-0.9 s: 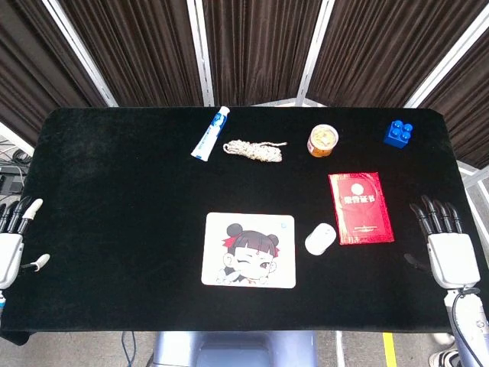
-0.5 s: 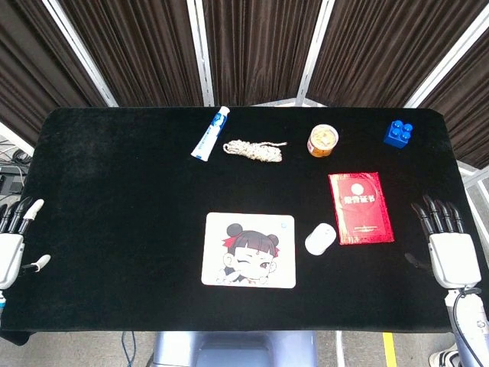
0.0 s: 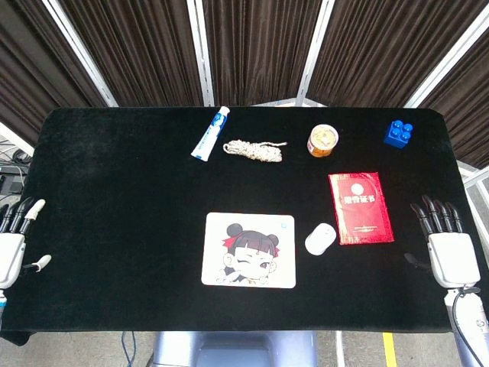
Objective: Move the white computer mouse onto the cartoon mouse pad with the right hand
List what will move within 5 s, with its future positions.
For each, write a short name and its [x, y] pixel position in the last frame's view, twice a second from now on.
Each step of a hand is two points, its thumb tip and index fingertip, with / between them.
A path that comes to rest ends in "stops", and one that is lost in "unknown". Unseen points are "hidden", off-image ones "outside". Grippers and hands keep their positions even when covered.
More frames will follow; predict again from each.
white computer mouse: [320, 239] [320, 239] [320, 239] [320, 239] [320, 239] [320, 239] [320, 239] [320, 240] [322, 243] [311, 242] [283, 242]
right robot hand: [405, 255]/[411, 204] [393, 255]/[390, 211] [374, 252]/[368, 213] [358, 251]/[349, 215] [343, 253]/[333, 219] [332, 257]/[318, 225] [331, 255]/[317, 226] [328, 255]/[314, 228] [327, 256]/[315, 230] [318, 255]/[302, 229] [289, 256]/[270, 232]

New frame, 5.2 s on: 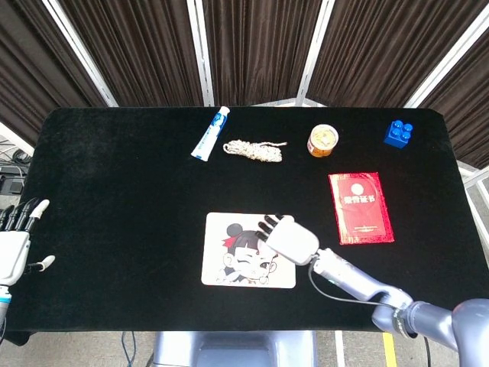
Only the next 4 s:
white computer mouse: [270, 242] [256, 258] [251, 261] stops
right robot hand: [275, 256]/[256, 234] [260, 268]/[237, 245] [256, 272]/[232, 253] [254, 274]/[231, 259] [254, 276]/[231, 264] [254, 277]/[231, 266] [257, 276]/[229, 260] [283, 263]/[254, 236] [318, 245]/[294, 212]

